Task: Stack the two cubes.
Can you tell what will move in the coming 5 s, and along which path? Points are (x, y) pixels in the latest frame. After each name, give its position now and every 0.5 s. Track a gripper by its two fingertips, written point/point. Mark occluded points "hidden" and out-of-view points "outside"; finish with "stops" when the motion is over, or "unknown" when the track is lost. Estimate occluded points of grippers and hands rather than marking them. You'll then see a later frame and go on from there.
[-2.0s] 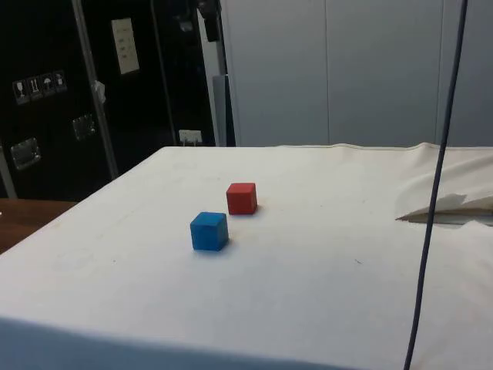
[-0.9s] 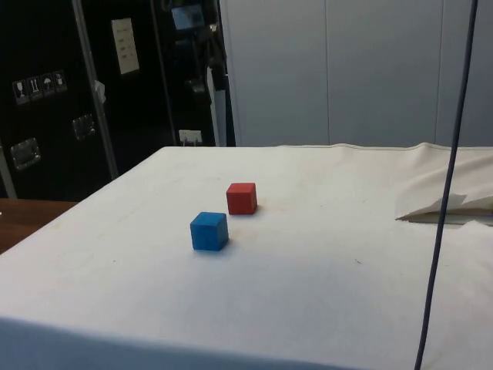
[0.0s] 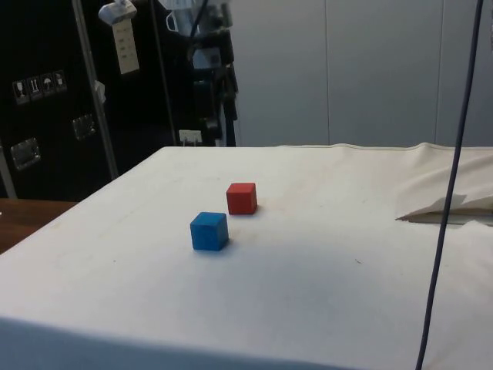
robot gripper: (216, 138)/(232, 120) (216, 142)/(233, 123) (217, 145)/(233, 126) (220, 154)/(234, 134) (220, 159)/(236, 140) (225, 168)/(239, 148) (230, 178)/(242, 158) (234, 188)/(245, 168) (239, 197)/(246, 178) (243, 204)/(246, 187) (241, 200)/(244, 183)

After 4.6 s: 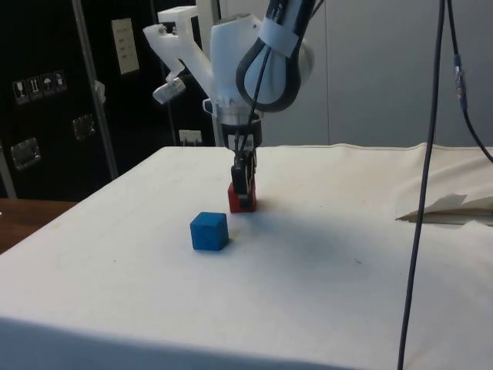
red cube: (242, 197) (238, 189) (235, 181) (229, 175) (223, 171) (216, 173) (210, 180) (204, 187) (205, 199) (205, 205) (205, 206)
robot gripper: (244, 206)/(246, 189) (240, 198)/(243, 181) (236, 191)/(240, 174) (230, 186)/(235, 169) (222, 181)/(228, 164) (215, 184)/(222, 166) (208, 191)/(216, 173) (202, 199)/(211, 180) (203, 210)/(211, 191) (204, 216)/(212, 196) (204, 218)/(212, 198)

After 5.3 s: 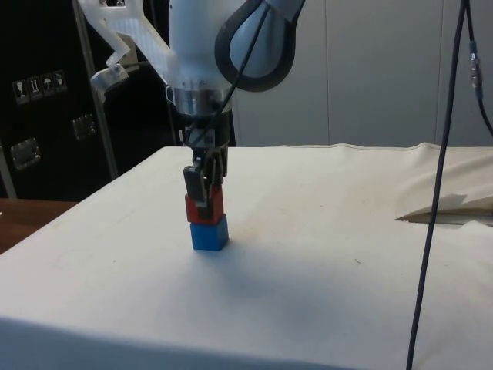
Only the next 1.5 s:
robot gripper: (203, 217)/(211, 197) (205, 218)/(213, 198) (201, 218)/(218, 193) (198, 206)/(217, 183)

